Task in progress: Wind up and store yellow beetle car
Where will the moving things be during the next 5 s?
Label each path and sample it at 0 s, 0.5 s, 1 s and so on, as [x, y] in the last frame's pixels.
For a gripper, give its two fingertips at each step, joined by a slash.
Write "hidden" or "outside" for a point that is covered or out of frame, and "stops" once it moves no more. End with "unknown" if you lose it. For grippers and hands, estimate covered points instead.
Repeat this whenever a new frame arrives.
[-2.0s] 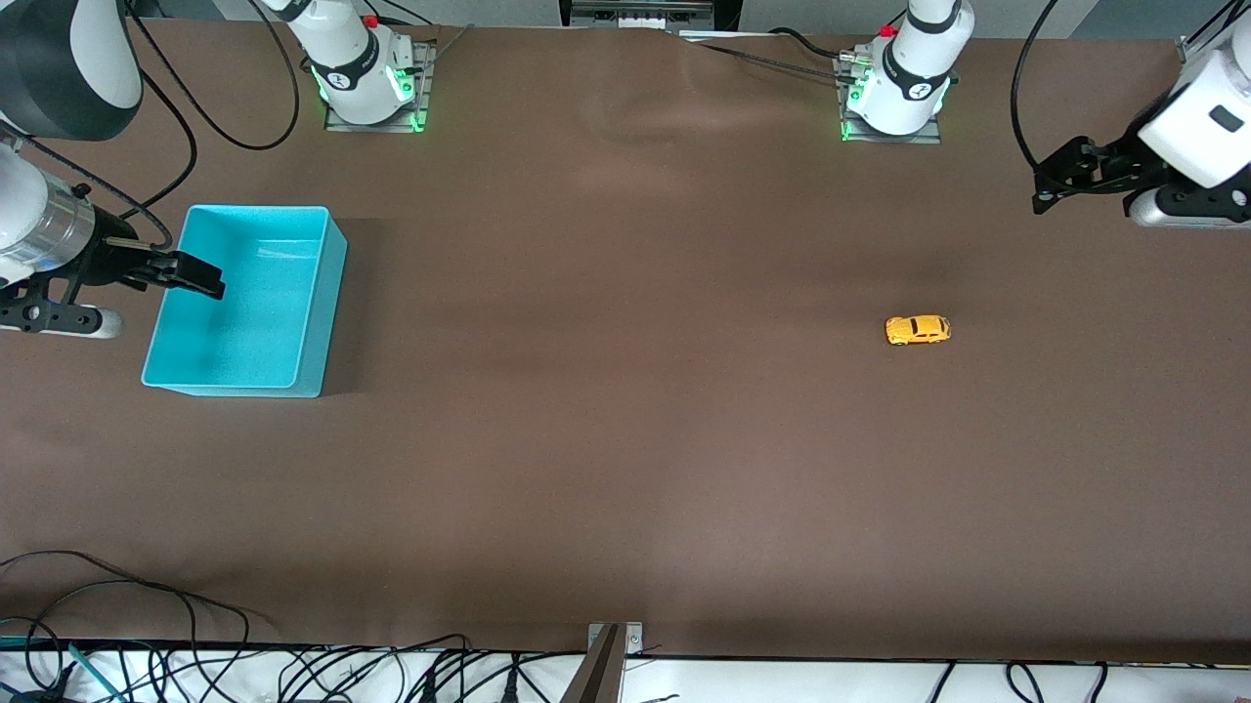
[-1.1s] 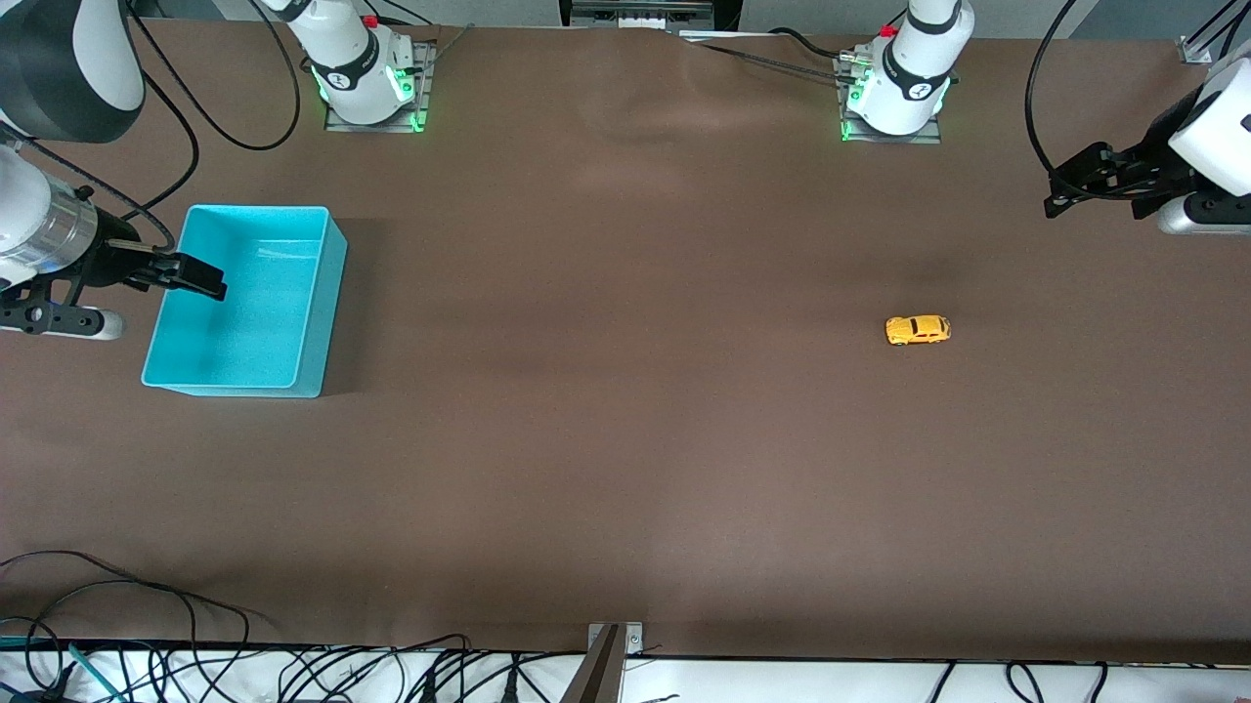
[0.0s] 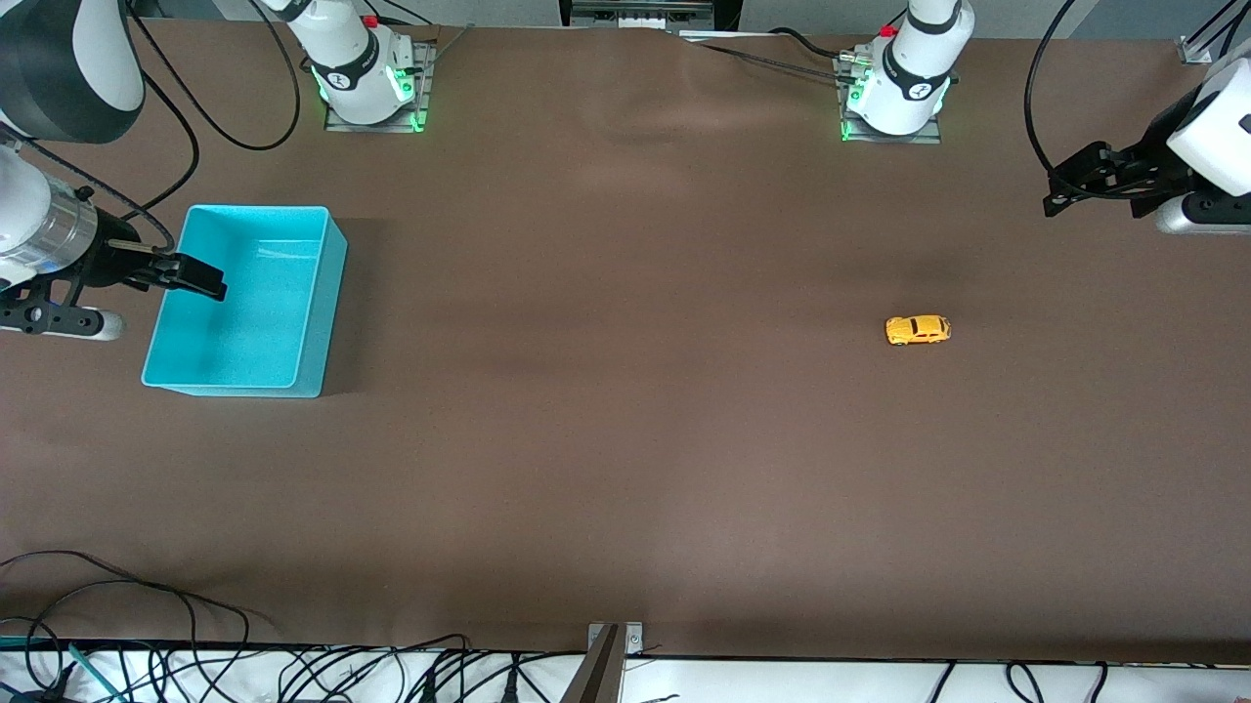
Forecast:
robot's left gripper: [1050, 207]/[1129, 208] [1050, 207]/[1129, 208] [1050, 207]/[1129, 208] [1050, 207]/[1129, 208] [1047, 206]/[1126, 208] [1046, 206]/[1126, 208] [1046, 206]/[1125, 208] [1032, 239]/[1107, 240] [1020, 276]/[1088, 274] [985, 307]/[1046, 303] [955, 324]/[1010, 321]

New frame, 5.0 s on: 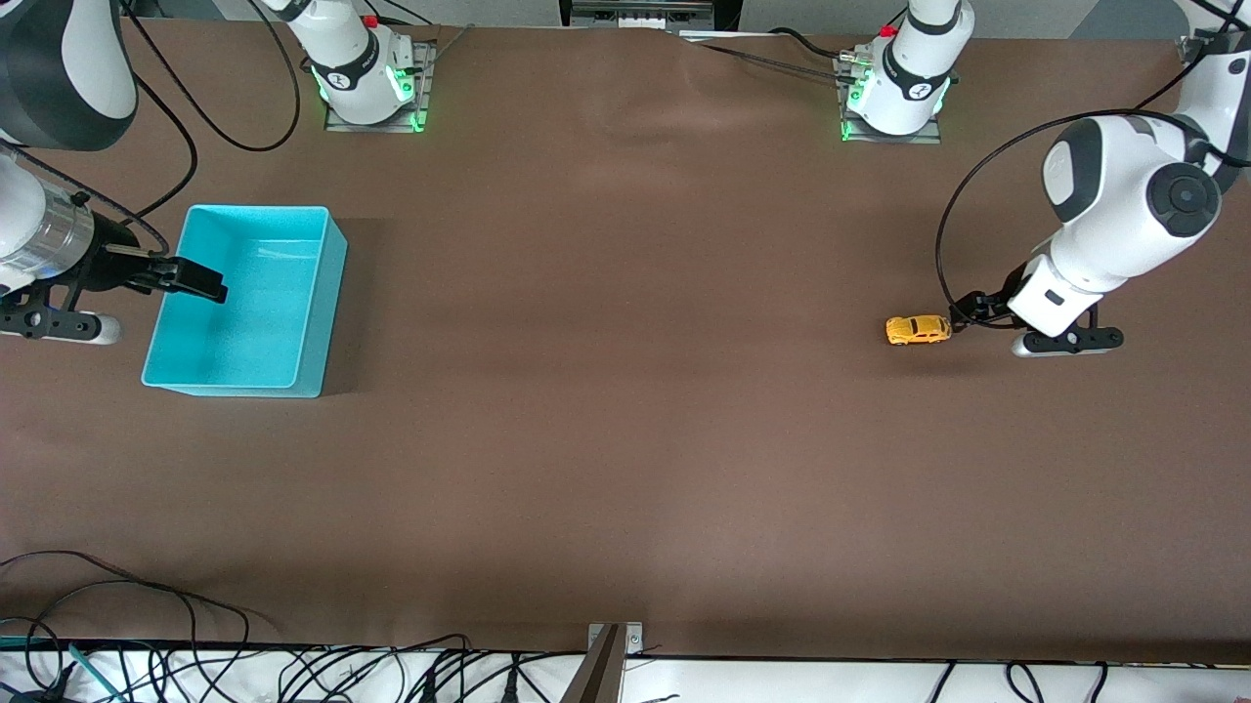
yellow toy beetle car: [919, 330] [919, 330] [919, 330] [919, 330] [919, 330] [919, 332] [922, 337] [923, 338] [925, 338] [949, 338] [982, 338]
robot's left gripper: [956, 324]/[1011, 321] [936, 318]/[989, 323] [929, 305]/[973, 336] [928, 303]/[952, 348] [925, 310]/[937, 356] [924, 313]/[932, 355] [928, 326]/[930, 348] [929, 327]/[929, 349] [931, 326]/[931, 349] [956, 326]/[958, 348] [988, 327]/[990, 349]

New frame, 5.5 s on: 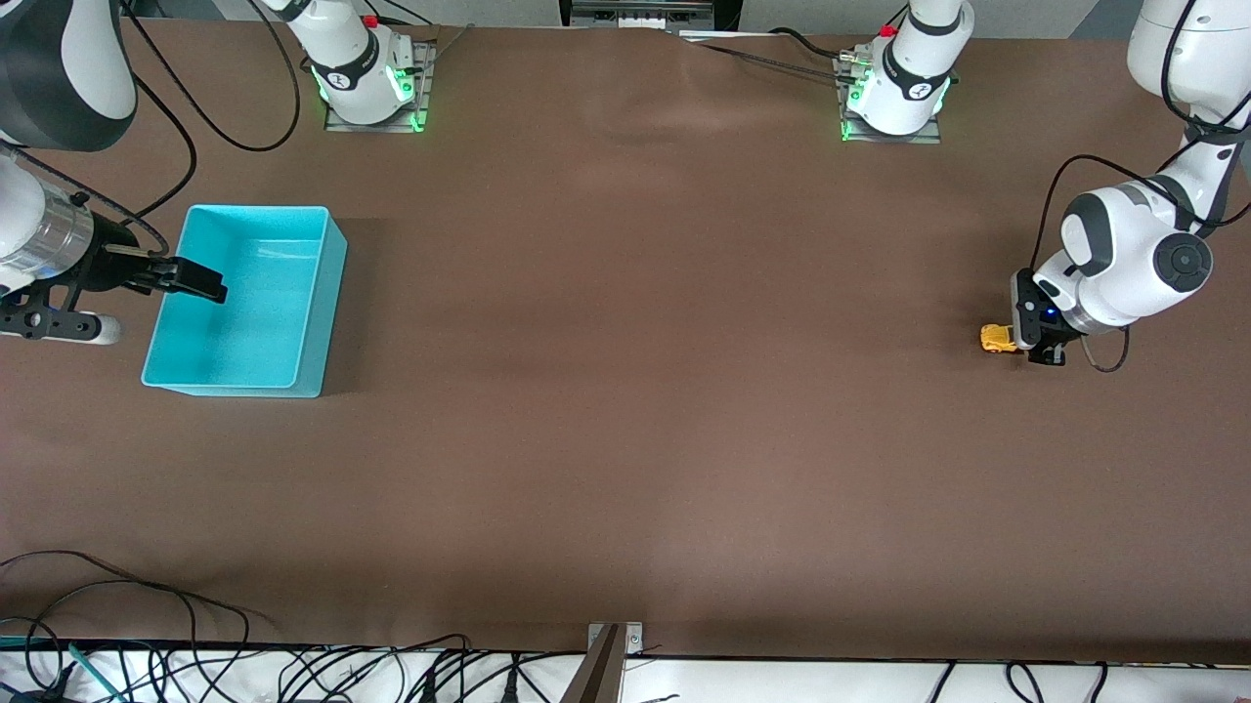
yellow toy beetle car: [1013, 338] [997, 338] [981, 338] [864, 333] [628, 332] [387, 336] [370, 338] stops
robot's left gripper: [1019, 328]/[1021, 350] [1021, 328]/[1023, 350] [1013, 316]/[1016, 360] [1014, 320]/[1017, 367] [1027, 327]/[1032, 374] [1055, 331]/[1064, 381] [1074, 320]/[1087, 372] [1074, 268]/[1119, 321] [1092, 198]/[1159, 244] [1091, 158]/[1171, 192] [1076, 162]/[1157, 190]
robot's right gripper: [154, 288]/[221, 295] [156, 288]/[222, 295] [156, 289]/[222, 296] [156, 289]/[222, 296] [156, 289]/[222, 296] [158, 289]/[224, 296] [186, 289]/[252, 293] [261, 327]/[322, 308] [321, 359]/[361, 316] [354, 359]/[374, 310] [365, 354]/[381, 306]

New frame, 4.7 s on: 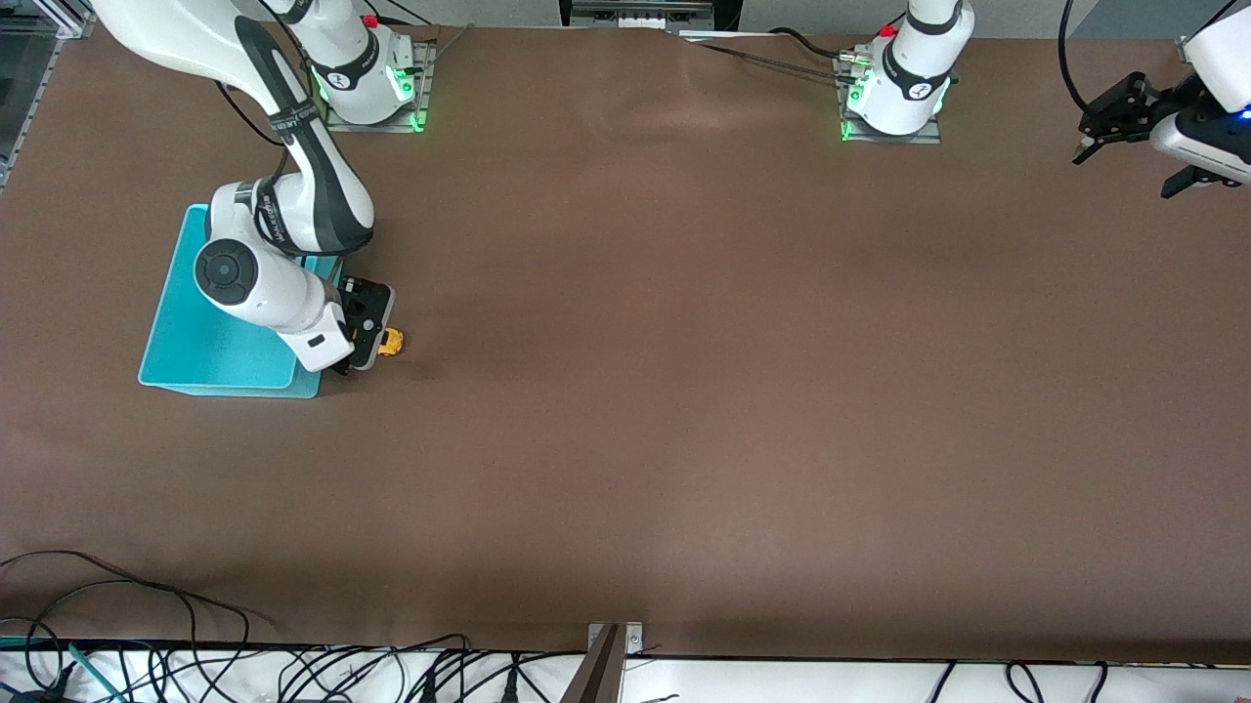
yellow toy beetle car: [371, 340] [371, 340] [371, 340] [372, 342] [374, 339] [322, 310] [265, 287] [257, 274] stops
robot's left gripper: [1080, 158]/[1160, 189] [1079, 164]/[1161, 189] [1063, 177]/[1145, 192] [1044, 191]/[1125, 199] [1049, 206]/[1131, 214] stops
robot's right gripper: [359, 357]/[375, 308] [365, 353]/[381, 305] [354, 356]/[372, 310] [363, 349]/[371, 327] [368, 345]/[377, 322] [294, 314]/[307, 291] [239, 293]/[253, 271] [253, 275]/[266, 256] [251, 274]/[264, 255] [249, 276]/[266, 254] [213, 291]/[246, 256]

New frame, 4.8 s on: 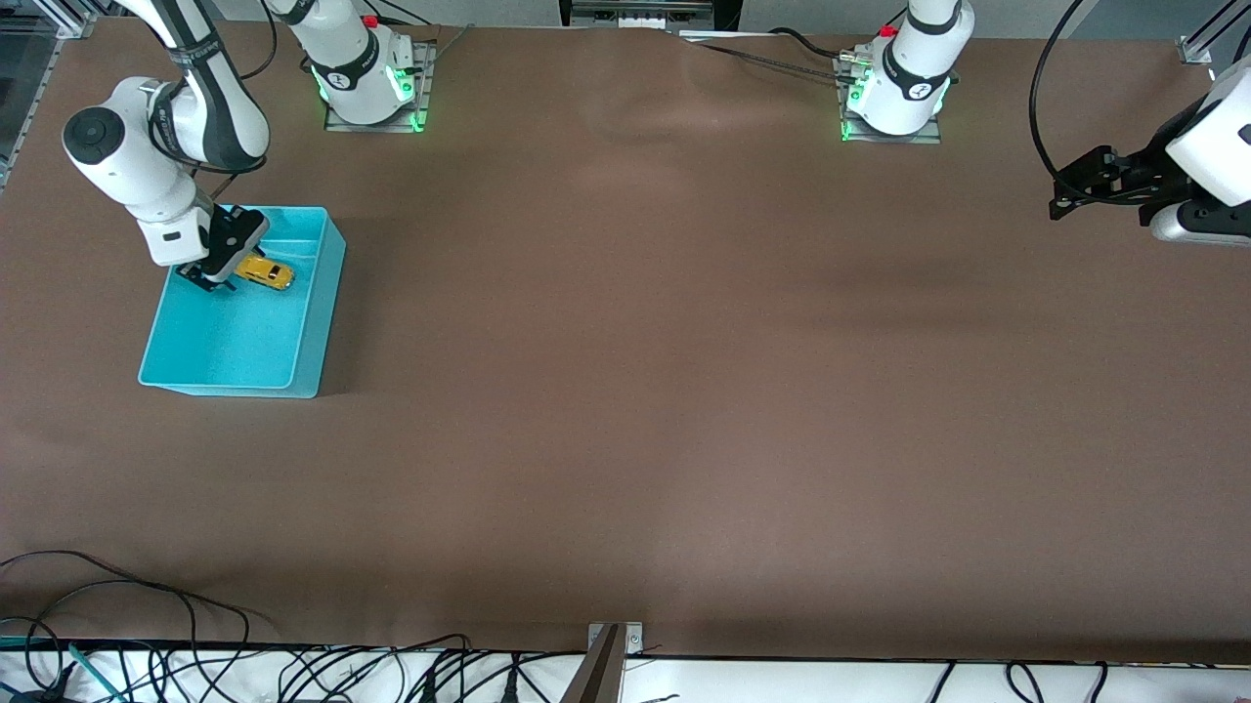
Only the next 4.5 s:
robot's right gripper: [235, 286]/[259, 256] [166, 294]/[210, 260] [153, 280]/[222, 265] [161, 300]/[231, 293] [153, 308]/[224, 301] [155, 308]/[226, 301] [147, 303]/[220, 301] [158, 301]/[229, 300] stops

